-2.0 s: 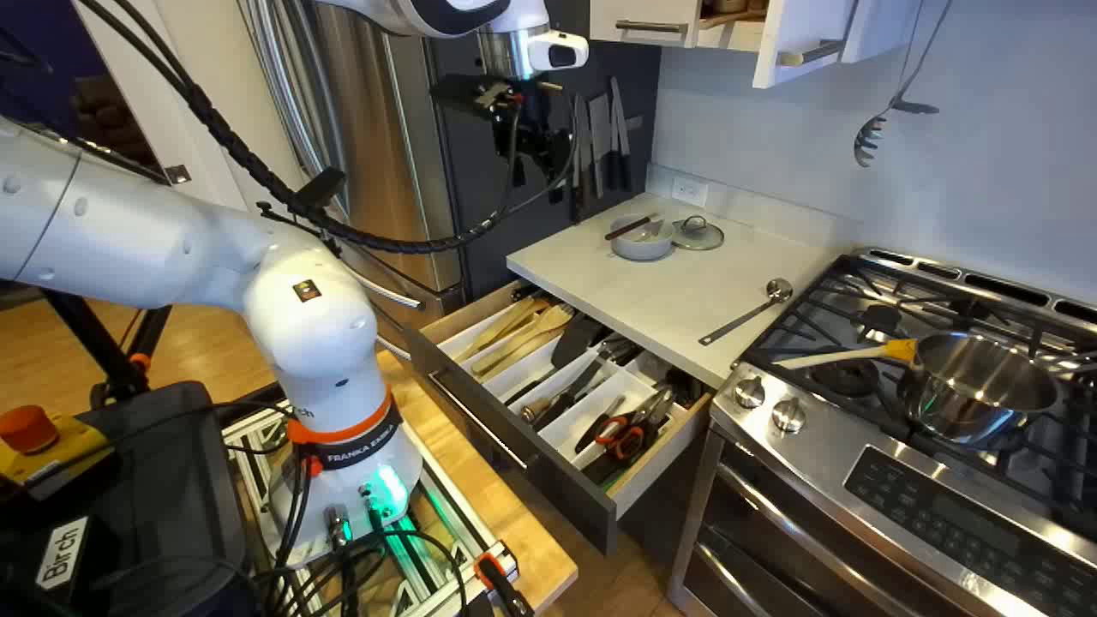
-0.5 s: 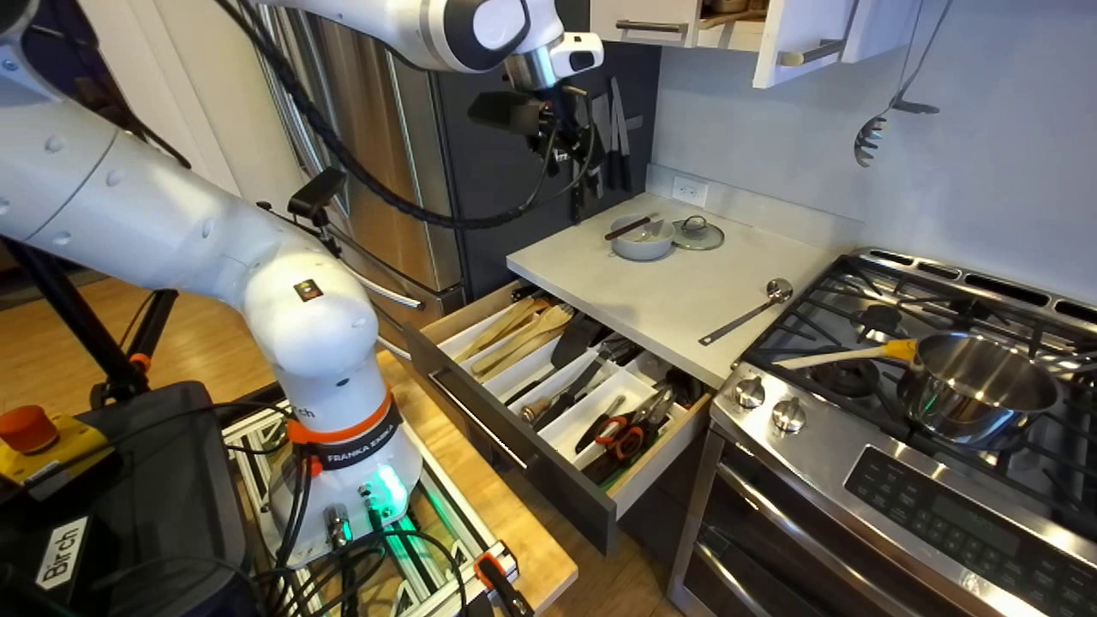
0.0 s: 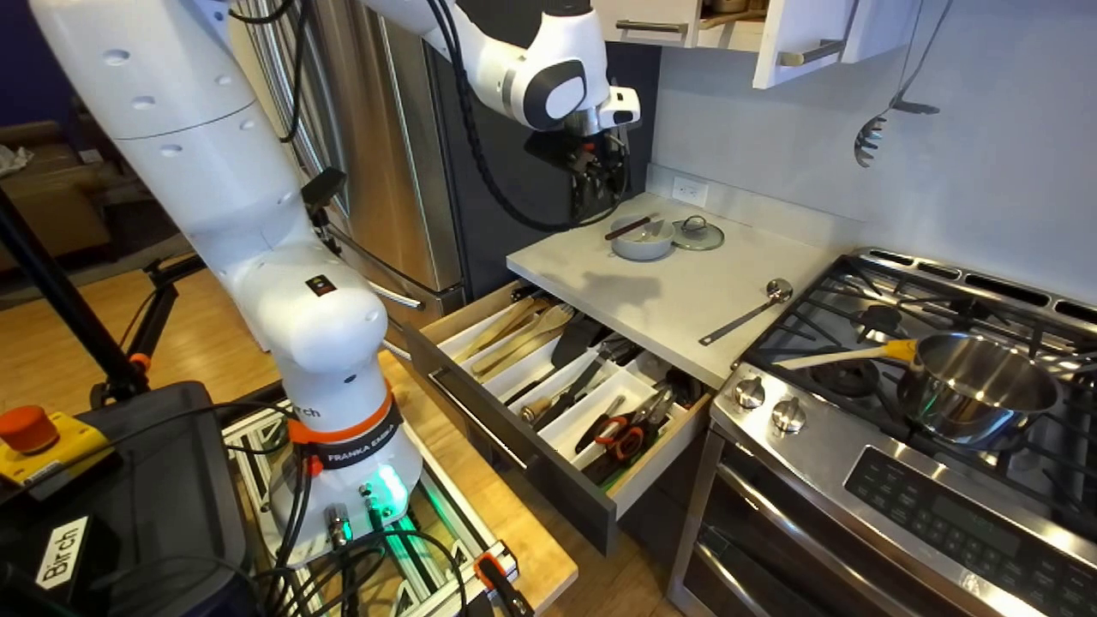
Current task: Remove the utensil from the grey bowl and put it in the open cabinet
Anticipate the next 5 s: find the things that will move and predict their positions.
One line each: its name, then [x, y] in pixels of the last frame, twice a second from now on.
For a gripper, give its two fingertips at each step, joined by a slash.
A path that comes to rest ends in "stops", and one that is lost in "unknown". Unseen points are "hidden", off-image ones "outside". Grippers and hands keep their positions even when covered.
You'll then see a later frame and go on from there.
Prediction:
spatula with dark red handle: [638, 225] [638, 225] [638, 225] [638, 225] [638, 225] [638, 225] [638, 225] [641, 218] [646, 206] [651, 194] [658, 171]
gripper: [617, 204]/[584, 190] [621, 204]/[589, 189] [636, 212]/[605, 202] [614, 219]/[586, 209] [615, 227]/[590, 216] [612, 240]/[593, 227] [617, 242]/[599, 228] [617, 244]/[605, 235] [616, 240]/[611, 236] [621, 218]/[615, 215] [597, 213]/[592, 210]

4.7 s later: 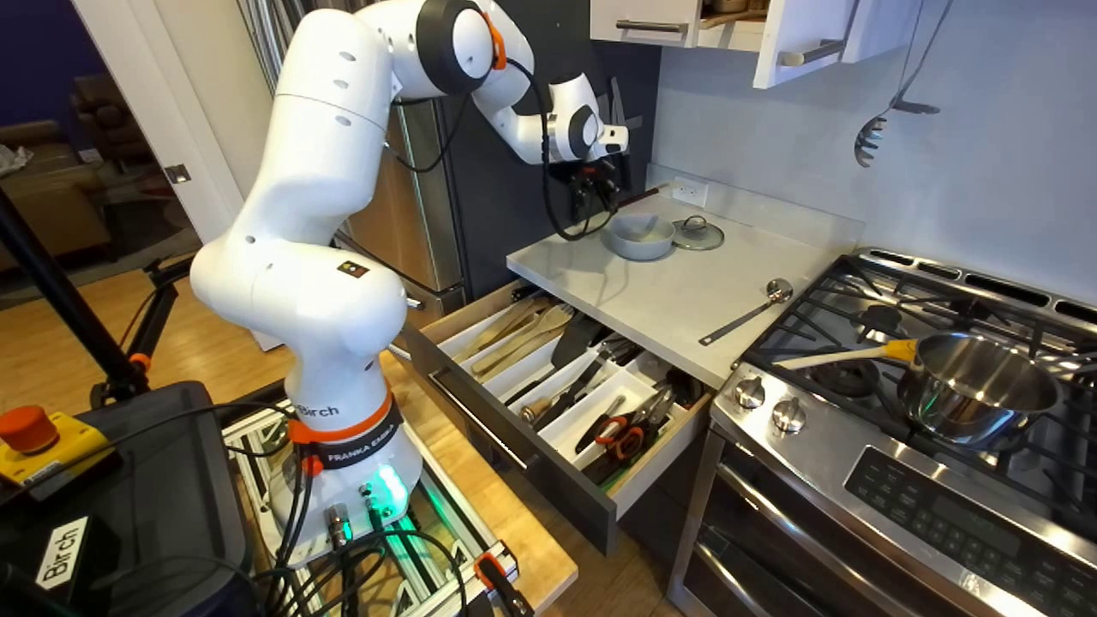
spatula with dark red handle: [653, 190] [660, 161] [668, 131] [677, 102] [694, 69] [708, 10] hidden hidden hidden hidden hidden
gripper: [616, 213]/[610, 210] [594, 214]/[590, 210] [613, 197]/[606, 194] [626, 160]/[618, 157] [654, 118]/[647, 114] [687, 39]/[678, 39] [693, 8]/[683, 8] outside outside outside [768, 3]/[754, 4]

